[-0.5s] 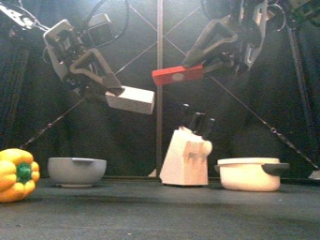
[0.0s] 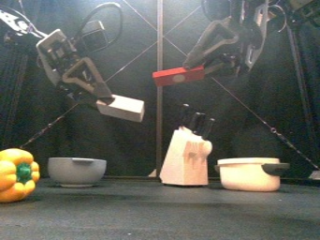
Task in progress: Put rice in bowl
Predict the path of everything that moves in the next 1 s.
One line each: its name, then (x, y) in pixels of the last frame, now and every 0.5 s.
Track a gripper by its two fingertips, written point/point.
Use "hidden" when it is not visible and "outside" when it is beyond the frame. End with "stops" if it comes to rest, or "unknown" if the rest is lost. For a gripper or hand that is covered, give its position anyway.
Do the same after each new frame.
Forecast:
white box tray: (121, 108) (82, 126) (78, 144)
left gripper: (112, 101)/(106, 110) (75, 121)/(71, 125) (73, 139)/(69, 142)

